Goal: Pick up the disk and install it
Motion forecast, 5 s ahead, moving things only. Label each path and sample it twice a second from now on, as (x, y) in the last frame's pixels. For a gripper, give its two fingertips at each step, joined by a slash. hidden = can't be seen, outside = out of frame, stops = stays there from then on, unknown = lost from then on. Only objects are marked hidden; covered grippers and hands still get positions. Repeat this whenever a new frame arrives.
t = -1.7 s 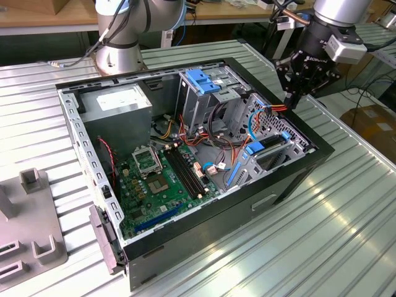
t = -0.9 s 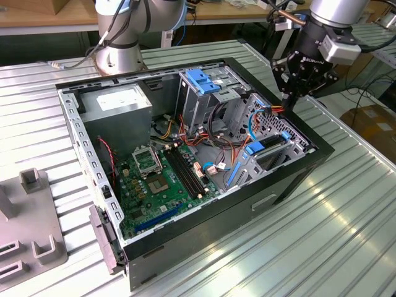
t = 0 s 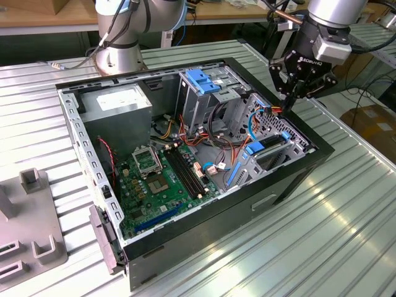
black power connector with coloured wires: (283, 110) (283, 111) (282, 112) (282, 112) (281, 112) (281, 113) (280, 113) (279, 114) (278, 114) stops
gripper: (283, 106)/(287, 107) (283, 107)/(286, 108) (282, 107)/(285, 108) (282, 108)/(285, 109) (281, 108)/(285, 109) (281, 108)/(285, 110) (281, 109)/(284, 110) (278, 110)/(281, 112) stops

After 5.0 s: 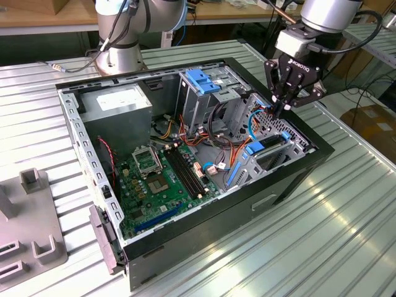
black power connector with coloured wires: (275, 116) (275, 116) (275, 117) (274, 119) (274, 121) (273, 122) (272, 123) stops
gripper: (276, 112)/(279, 114) (276, 112)/(279, 114) (276, 112)/(279, 114) (275, 113)/(278, 115) (277, 116)/(279, 118) (276, 119)/(279, 121) (276, 120)/(279, 122) stops

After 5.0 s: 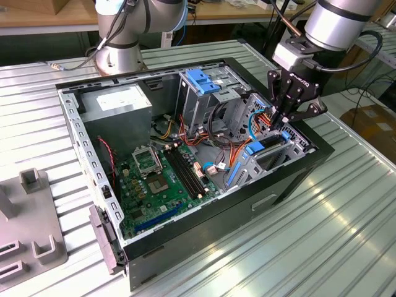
black power connector with coloured wires: (272, 126) (271, 126) (271, 127) (272, 128) (273, 130) (273, 131) stops
gripper: (275, 123)/(278, 125) (275, 123)/(278, 125) (275, 123)/(277, 126) (276, 125)/(278, 128) (277, 127)/(280, 130) (276, 128)/(279, 131) (276, 129)/(278, 131) (276, 130)/(278, 132) stops

